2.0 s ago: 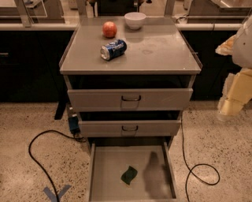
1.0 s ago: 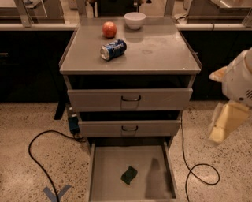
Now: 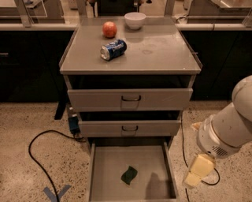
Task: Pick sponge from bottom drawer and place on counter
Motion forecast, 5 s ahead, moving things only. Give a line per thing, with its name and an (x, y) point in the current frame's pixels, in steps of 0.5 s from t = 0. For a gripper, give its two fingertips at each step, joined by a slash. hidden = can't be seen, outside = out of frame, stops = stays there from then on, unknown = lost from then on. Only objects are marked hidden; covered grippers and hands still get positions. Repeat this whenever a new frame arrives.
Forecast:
robot gripper with yellow fingers: (187, 187)/(192, 126) (173, 190)/(180, 133) (154, 197)/(160, 146) (146, 188)/(155, 145) (145, 183)/(154, 144) (137, 187)/(143, 148) (128, 191)/(132, 153) (130, 192)/(131, 154) (132, 191)/(131, 155) (129, 197)/(130, 162) (127, 200)/(128, 169)

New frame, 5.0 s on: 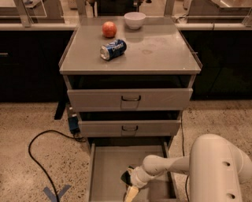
robot gripper with yellow fingers: (127, 200)/(128, 169) (126, 200)/(126, 168) (123, 198)/(123, 164) (124, 194)/(119, 161) (126, 190)/(116, 158) (126, 189)/(117, 157) (127, 187)/(118, 155) (129, 184)/(120, 152) (129, 185)/(120, 154) (128, 186)/(120, 156) (128, 187)/(120, 157)

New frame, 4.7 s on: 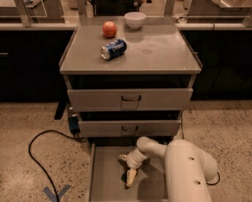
green and yellow sponge: (129, 176) (129, 176) (129, 176) (129, 176) (128, 175) (128, 175) (129, 174) (129, 174) (130, 176) (132, 175) (136, 166)
robot gripper with yellow fingers: (128, 186)/(120, 157) (128, 187)/(120, 158) (130, 192)/(121, 162) (131, 195)/(123, 166) (131, 196)/(122, 167) (129, 194)/(121, 167) (126, 191)/(120, 168) (124, 186)/(120, 171) (124, 186)/(121, 175) (126, 183)/(123, 175) (130, 173)/(128, 164)

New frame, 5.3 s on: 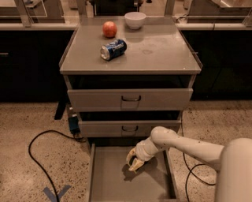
green and yellow sponge: (136, 163) (133, 156) (132, 150) (138, 122) (143, 95) (147, 76) (147, 75) (144, 68) (143, 67) (142, 64) (145, 51)
robot gripper with yellow fingers: (130, 170)/(127, 162) (127, 165)/(124, 156) (125, 159)/(122, 150) (130, 132)/(126, 123) (135, 105)/(131, 95) (138, 87)/(134, 77) (138, 86)/(134, 77) (134, 78)/(131, 70) (131, 76)/(128, 68) (130, 73)/(127, 64) (132, 60)/(128, 51)

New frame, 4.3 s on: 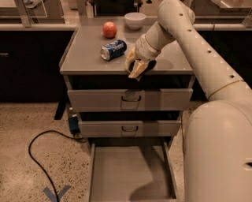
green and yellow sponge: (142, 68) (144, 55) (146, 43) (147, 36) (147, 40) (146, 45) (143, 53) stops
robot gripper with yellow fingers: (130, 77)/(127, 69) (131, 64)/(128, 56) (133, 52)/(129, 43) (134, 44)/(130, 35) (133, 48)/(130, 38) (133, 51)/(131, 42) (128, 58)/(128, 49) (128, 58)/(128, 49) (128, 58)/(127, 48) (129, 60)/(128, 42) (130, 64)/(129, 28)

